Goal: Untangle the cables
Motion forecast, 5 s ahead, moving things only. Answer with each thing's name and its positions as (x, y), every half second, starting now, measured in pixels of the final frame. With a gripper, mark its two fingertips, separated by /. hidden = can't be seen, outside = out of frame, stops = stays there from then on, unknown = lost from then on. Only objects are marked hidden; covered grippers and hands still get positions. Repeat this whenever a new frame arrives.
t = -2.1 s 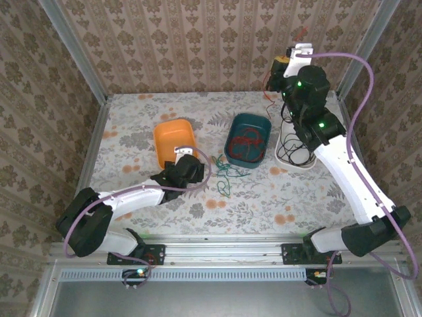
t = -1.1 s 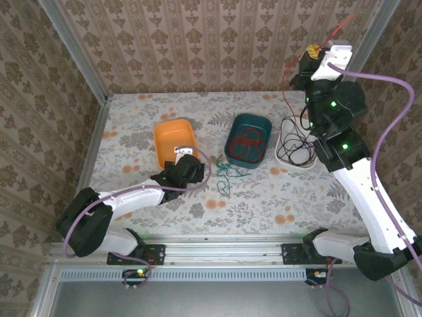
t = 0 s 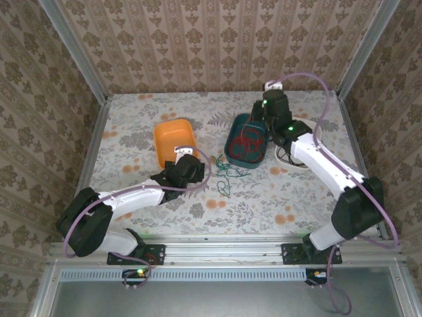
red cable: (249, 134) (247, 143) stops
orange tray: (176, 146) (176, 146) (176, 146) (180, 144) (188, 138) (197, 133) stops
green cable: (224, 185) (224, 185) (224, 185) (224, 185) (224, 185) (224, 185) (225, 180) (226, 173) (227, 166) (228, 160) (221, 148)
robot's left gripper: (176, 163)/(198, 165) (174, 164)/(197, 165) (135, 156)/(156, 146) (150, 158)/(163, 154) (177, 134)/(180, 134) (171, 134)/(188, 135) (177, 161)/(195, 162) (198, 156)/(214, 160) (209, 158)/(220, 163) (221, 158)/(223, 159) (223, 166)/(223, 166)
robot's right gripper: (260, 102)/(261, 103) (253, 126)/(253, 126) (244, 124)/(262, 126) (253, 121)/(272, 124) (247, 144)/(263, 145) (226, 178)/(234, 176) (229, 186)/(231, 186) (228, 181)/(229, 181) (232, 165)/(232, 165) (228, 157)/(229, 157) (239, 144)/(239, 144)

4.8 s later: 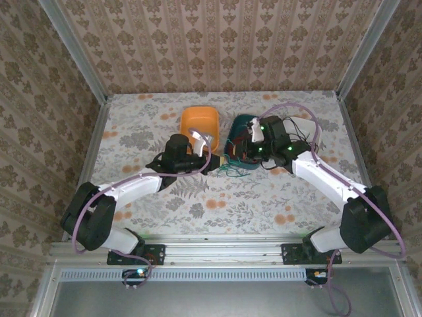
green cable: (229, 156) (209, 136) (198, 125) (195, 131) (194, 135) stops
robot's left gripper: (223, 160)/(223, 160) (218, 163)/(218, 163) (189, 123)/(189, 123) (193, 130)/(204, 128) (209, 159)/(222, 165) (212, 169)/(218, 172) (214, 169)/(222, 172) (222, 173)/(223, 174) (219, 177)/(219, 177) (218, 174)/(218, 175) (211, 174)/(211, 175)
robot's right gripper: (235, 151)/(235, 151) (235, 128)/(245, 131) (245, 128)/(258, 131) (247, 140)/(261, 141) (252, 140)/(266, 142) (252, 141)/(267, 143) (252, 141)/(267, 143) (252, 143)/(267, 144) (239, 162)/(252, 161) (233, 174)/(242, 174) (238, 173)/(239, 173)

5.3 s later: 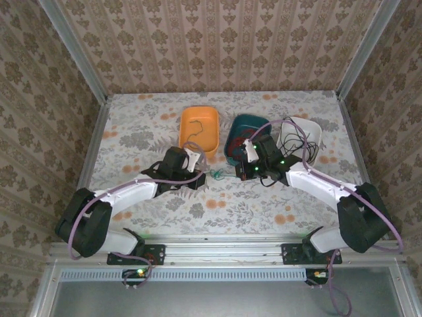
green cable: (228, 174) (238, 158) (236, 159) (229, 171) (228, 172) (228, 160) (211, 126) (201, 137) stops
green cable: (216, 174) (223, 169) (230, 169) (227, 175) stops
robot's left gripper: (204, 178)/(204, 178) (201, 177)/(208, 178) (198, 176)/(213, 180) (209, 166)/(222, 173) (211, 171)/(223, 177) (191, 162)/(207, 165) (155, 161)/(175, 156) (154, 164)/(174, 158) (192, 164)/(210, 168) (216, 166)/(227, 170) (220, 169)/(224, 171)
robot's right gripper: (237, 171)/(238, 171) (247, 159)/(247, 158) (244, 160)/(244, 159) (241, 170)/(241, 170) (234, 165)/(234, 164) (234, 158)/(235, 158) (216, 118)/(217, 118) (207, 125)/(219, 120) (228, 126)/(242, 124) (247, 155)/(260, 153) (248, 155)/(261, 154)

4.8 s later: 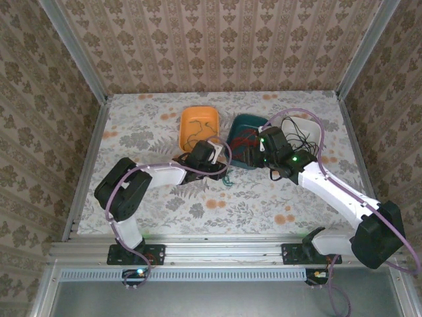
green cable: (227, 177) (224, 179) (220, 172) (218, 168) (218, 168) (213, 159) (207, 155) (201, 131) (200, 127) stops
robot's left gripper: (219, 167)/(225, 169) (223, 172)/(223, 172) (219, 166)/(219, 166) (217, 159)/(217, 159) (217, 159)/(217, 159) (200, 156)/(200, 156) (199, 153)/(199, 153) (185, 123)/(185, 123) (171, 119)/(189, 116) (103, 160)/(127, 149) (110, 161)/(133, 156)
robot's right gripper: (248, 155)/(261, 154) (249, 156)/(262, 155) (236, 171)/(247, 169) (227, 174)/(235, 173) (221, 167)/(222, 166) (234, 154)/(234, 154) (248, 149)/(248, 149) (249, 152)/(250, 153) (258, 151)/(262, 152) (286, 155)/(312, 156) (288, 145)/(311, 147)

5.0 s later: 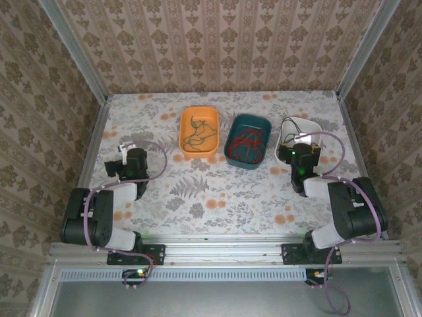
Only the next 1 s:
robot's left gripper: (110, 162)/(133, 156) (121, 153)/(144, 151) (122, 152)/(145, 150)

